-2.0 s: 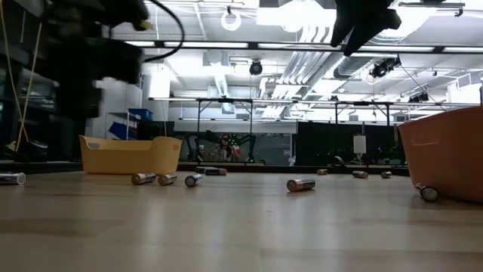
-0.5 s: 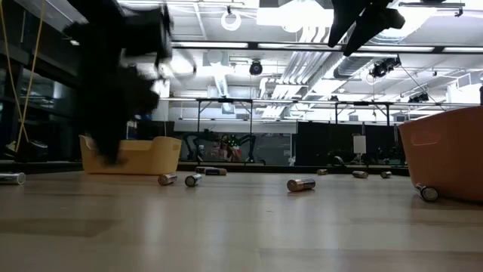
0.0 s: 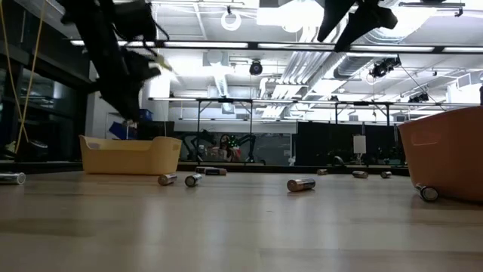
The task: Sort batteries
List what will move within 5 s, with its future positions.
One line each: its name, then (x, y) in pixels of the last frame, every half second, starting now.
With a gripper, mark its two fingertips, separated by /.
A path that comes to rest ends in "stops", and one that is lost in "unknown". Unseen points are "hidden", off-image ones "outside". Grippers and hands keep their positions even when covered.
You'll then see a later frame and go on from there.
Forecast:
copper and black battery: (168, 179) (168, 179) (168, 179) (168, 179) (140, 138) (112, 97) hidden hidden hidden hidden hidden
robot's left gripper: (134, 122)/(136, 122) (146, 124)/(160, 115) (132, 152)/(155, 145) (143, 195)/(167, 195) (132, 152)/(134, 152) (109, 99)/(111, 100) (111, 110)/(125, 108) outside outside outside outside

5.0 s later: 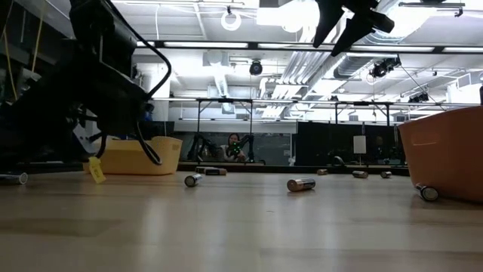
silver battery: (10, 178) (16, 178) (18, 178) (17, 178) (17, 178) (18, 178) (18, 178) (18, 178) (96, 143) hidden hidden
copper and black battery: hidden hidden (49, 140) (100, 113) hidden hidden hidden hidden hidden hidden hidden
robot's left gripper: outside outside outside (121, 119)/(122, 119) (118, 126)/(125, 128) (95, 122)/(100, 117) (36, 159)/(30, 161) (17, 182)/(7, 185) (76, 160)/(75, 159) (304, 67)/(306, 64) (428, 48)/(437, 33)
robot's right gripper: (315, 48)/(332, 56) (315, 48)/(332, 56) (314, 47)/(331, 56) (311, 45)/(327, 54) (311, 45)/(327, 54) (311, 45)/(327, 54) (310, 49)/(326, 57) (308, 61)/(324, 68) (319, 44)/(334, 54) (331, 19)/(346, 31) (336, 10)/(351, 23)

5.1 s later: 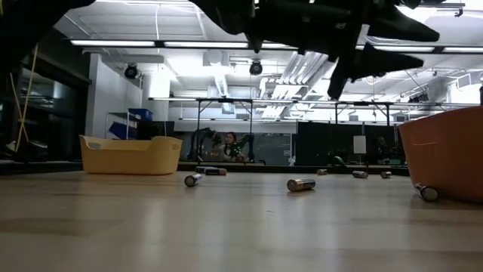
robot's left gripper: (418, 61)/(433, 37) (238, 84)/(243, 65) outside outside outside outside outside outside outside outside outside
robot's right gripper: (337, 10)/(351, 22) (338, 11)/(352, 23) (337, 11)/(351, 23) (337, 11)/(351, 23) (333, 18)/(347, 28) stops

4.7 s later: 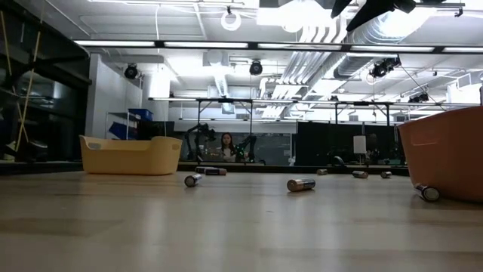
silver and black battery: (193, 180) (193, 180) (193, 180) (193, 180) (193, 180) (193, 180) (193, 180) (197, 180) (195, 180) (108, 180) hidden
silver battery: hidden hidden hidden (195, 99) (378, 68) hidden hidden hidden hidden hidden hidden
robot's left gripper: outside outside outside (218, 94)/(219, 92) (405, 47)/(408, 43) (346, 105)/(363, 83) (204, 135)/(224, 132) (187, 172)/(212, 170) (195, 172)/(221, 168) (225, 190)/(253, 180) (179, 134)/(199, 131)
robot's right gripper: (332, 19)/(347, 30) (332, 20)/(347, 31) (332, 20)/(347, 31) (329, 17)/(344, 28) (324, 11)/(339, 22) (324, 12)/(340, 23) (325, 12)/(340, 23) (326, 15)/(341, 25) (327, 16)/(342, 26) stops

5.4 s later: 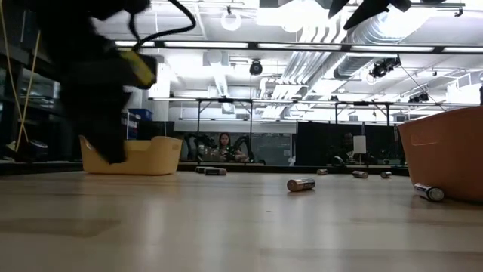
silver and black battery: hidden hidden hidden hidden hidden hidden hidden (365, 82) (408, 66) hidden hidden
robot's left gripper: (116, 161)/(125, 160) outside outside outside outside outside (219, 86)/(217, 86) (369, 76)/(372, 74) (411, 60)/(419, 51) (348, 64)/(355, 48) (268, 84)/(271, 68)
robot's right gripper: (328, 20)/(343, 29) (322, 33)/(337, 42) (324, 33)/(340, 44) (326, 34)/(341, 44) (326, 34)/(341, 44) (326, 35)/(341, 44) (333, 10)/(347, 23) outside/(344, 13) outside/(336, 3) outside/(338, 5) (330, 33)/(346, 42)

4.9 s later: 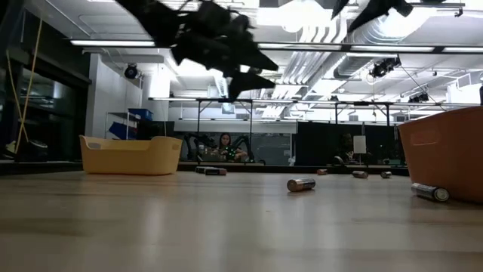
copper and black battery: (216, 172) (216, 172) (216, 172) (216, 172) (216, 172) (216, 172) (218, 172) (222, 172) (225, 173) (229, 174) (232, 175)
copper and black battery: hidden hidden hidden hidden hidden hidden (223, 172) (231, 172) (237, 173) (244, 174) (249, 175)
robot's left gripper: (274, 85)/(278, 70) (262, 88)/(267, 72) (217, 112)/(226, 109) (202, 156)/(210, 158) (205, 166)/(210, 167) (208, 168)/(212, 168) (214, 167)/(218, 167) (207, 163)/(211, 164) (204, 170)/(209, 170) (213, 161)/(216, 161) (203, 171)/(206, 172)
robot's right gripper: (330, 24)/(346, 34) (329, 47)/(344, 54) (314, 46)/(329, 54) (309, 43)/(324, 52) (310, 43)/(324, 52) (309, 43)/(324, 52) (310, 43)/(324, 53) stops

